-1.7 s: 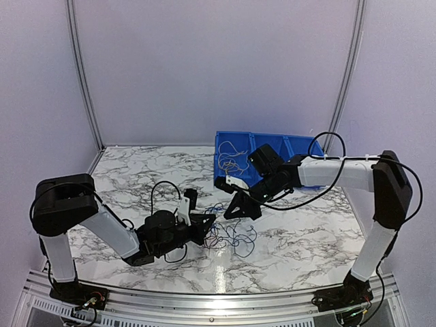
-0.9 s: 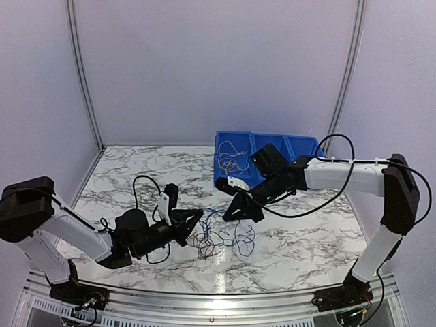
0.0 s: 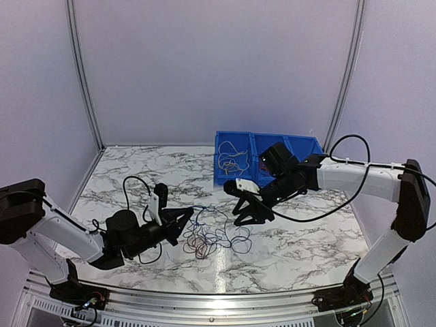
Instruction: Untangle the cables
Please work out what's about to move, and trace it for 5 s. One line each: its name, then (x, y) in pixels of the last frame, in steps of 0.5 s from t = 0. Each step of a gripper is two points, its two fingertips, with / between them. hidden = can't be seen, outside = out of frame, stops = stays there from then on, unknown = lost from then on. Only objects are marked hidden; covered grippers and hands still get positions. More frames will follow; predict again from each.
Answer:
blue cable: (206, 227) (208, 227) (210, 228) (211, 228) (209, 227) (208, 226) (209, 227) (209, 227) (211, 231) (211, 238) (211, 238)
blue cable: (232, 238) (232, 238) (232, 237) (232, 237) (232, 239) (232, 240) (232, 240) (232, 241) (234, 244) (236, 250) (236, 250)
robot's left gripper: (192, 210)/(192, 210) (200, 209)/(200, 210) (204, 209)/(204, 209) (206, 213)/(207, 213) (182, 201)/(186, 204) (198, 202)/(202, 205) (201, 209)/(205, 214) (202, 204)/(207, 209) (207, 208)/(207, 208) (206, 210)/(206, 210) (194, 232)/(197, 235)
robot's right gripper: (235, 224)/(234, 214) (221, 217)/(220, 207) (219, 208)/(219, 202) (211, 211)/(211, 211) (217, 213)/(217, 213) (215, 213)/(215, 213) (215, 213)/(215, 213) (215, 214)/(215, 214) (215, 216)/(215, 214) (218, 224)/(217, 220) (223, 239)/(222, 230)

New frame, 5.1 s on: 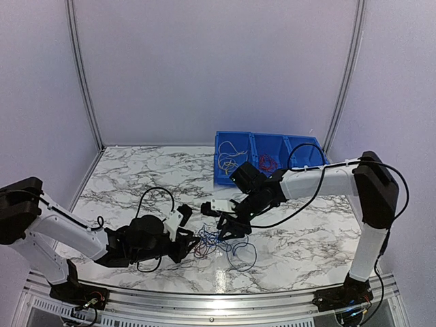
red cable: (200, 245) (198, 243) (200, 238) (191, 228) (189, 222) (189, 221) (189, 221) (191, 218) (194, 208) (215, 191) (217, 197)
blue cable: (211, 238) (208, 235) (207, 223) (202, 221) (203, 230) (204, 234) stops
blue cable: (236, 250) (234, 247) (232, 243) (225, 241) (226, 242) stops
robot's left gripper: (192, 234)/(199, 239) (198, 236)/(202, 238) (199, 229)/(200, 230) (192, 206)/(193, 206) (182, 209)/(183, 209) (180, 206)/(181, 206) (183, 208)/(183, 208) (186, 209)/(189, 211) (189, 211)/(191, 212) (186, 213)/(186, 213) (156, 183)/(156, 183)
robot's right gripper: (219, 239)/(219, 229) (212, 239)/(212, 229) (209, 223)/(209, 223) (211, 208)/(210, 204) (216, 215)/(215, 208) (203, 218)/(202, 205) (196, 216)/(194, 205) (195, 206)/(195, 206) (203, 183)/(203, 183) (237, 148)/(237, 148) (238, 190)/(238, 189)

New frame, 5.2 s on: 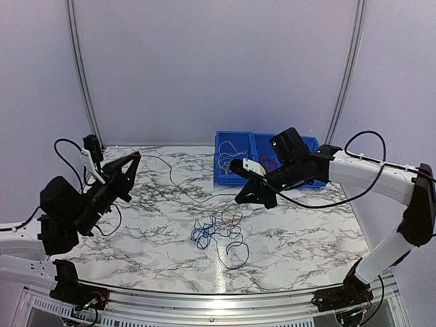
red cable: (215, 203) (231, 211) (236, 198) (238, 177) (239, 178) (241, 170) (244, 153) (251, 145) (258, 137) (264, 140) (269, 153)
robot's left gripper: (139, 155)/(139, 155) (124, 127)/(124, 127) (173, 163)/(180, 165) (231, 172)/(240, 180) (244, 167)/(254, 177) (250, 176)/(252, 177) (254, 185)/(256, 186) (244, 201)/(250, 206) (240, 205)/(248, 212) (236, 208)/(245, 216) (228, 207)/(238, 216)
robot's right gripper: (237, 200)/(237, 200) (246, 201)/(246, 201) (248, 170)/(248, 170) (247, 159)/(247, 159) (246, 163)/(246, 162) (246, 159)/(246, 159) (256, 118)/(256, 117) (271, 103)/(271, 103) (274, 109)/(274, 109) (278, 123)/(278, 123) (278, 133)/(280, 133)

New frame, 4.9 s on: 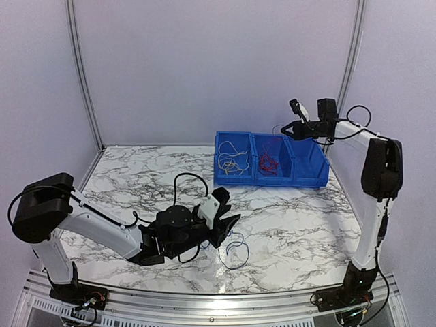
red cable: (269, 151) (268, 163) hidden hidden (268, 163) stops
blue cable: (204, 234) (204, 234) (204, 234) (205, 233) (210, 213) (224, 126) (220, 168) (229, 181) (225, 183) (221, 165) (235, 142)
robot's left gripper: (230, 208)/(239, 217) (193, 197)/(204, 200) (186, 224)/(194, 224) (187, 227)/(195, 226) (186, 218)/(196, 218) (178, 197)/(189, 198) (168, 183)/(180, 185) (198, 160)/(212, 164) (210, 154)/(219, 156) (220, 162)/(226, 163) (214, 181)/(217, 182)
robot's right gripper: (281, 131)/(282, 131) (273, 150)/(279, 147) (229, 212)/(232, 203) (220, 221)/(223, 213) (223, 206)/(223, 206) (244, 86)/(244, 86) (226, 146)/(226, 146) (223, 149)/(223, 149) (221, 155)/(221, 155) (220, 151)/(220, 151) (248, 113)/(248, 113)

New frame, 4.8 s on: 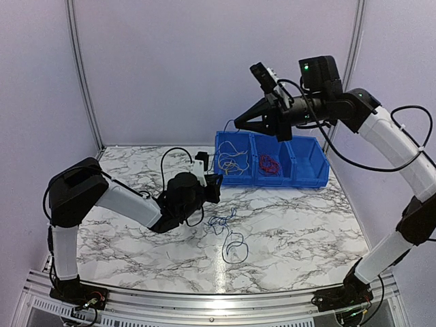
blue cable: (218, 149) (271, 129) (315, 114) (320, 123) (319, 130) (313, 145) (308, 159) (307, 165) stops
blue cable: (228, 236) (228, 236) (228, 236) (228, 236) (228, 236) (228, 236) (228, 236) (228, 236) (228, 236) (228, 235) (221, 196)
robot's left gripper: (216, 176)/(221, 176) (209, 188)/(212, 189) (196, 202)/(200, 203) (189, 197)/(196, 197) (187, 196)/(194, 196) (185, 195)/(192, 195) (184, 197)/(192, 197) (193, 212)/(200, 212) (203, 219)/(210, 219) (190, 225)/(197, 224) (185, 216)/(193, 215)
robot's right gripper: (236, 124)/(236, 124) (275, 93)/(275, 93) (335, 72)/(335, 72) (336, 81)/(336, 81) (333, 86)/(333, 86) (323, 110)/(323, 110) (315, 144)/(322, 144) (274, 165)/(279, 160) (231, 220)/(232, 211) (225, 230)/(226, 224) (221, 191)/(221, 191)

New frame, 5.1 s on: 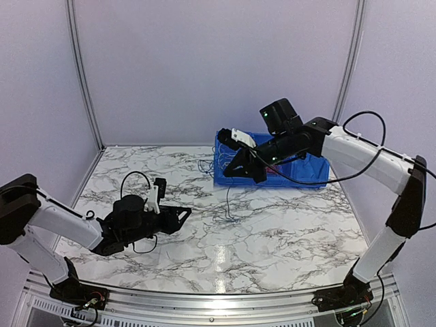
blue cable: (219, 182) (223, 207) (226, 213) (226, 214) (228, 215) (230, 215) (227, 216) (227, 214) (230, 213) (219, 208) (215, 204)
robot's left gripper: (183, 210)/(191, 211) (195, 196)/(203, 193) (219, 195)/(219, 194) (216, 196)/(216, 196) (220, 201)/(220, 201) (222, 203)/(222, 204) (209, 189)/(218, 194) (219, 183)/(225, 185) (223, 183)/(231, 186) (197, 182)/(206, 182) (197, 179)/(206, 180)
robot's right gripper: (225, 175)/(225, 175) (229, 196)/(229, 196) (236, 204)/(236, 204) (248, 191)/(250, 178) (242, 191)/(243, 177) (237, 187)/(237, 186) (230, 187)/(230, 187) (228, 180)/(228, 180) (227, 181)/(227, 181) (233, 184)/(233, 184) (244, 172)/(244, 172)

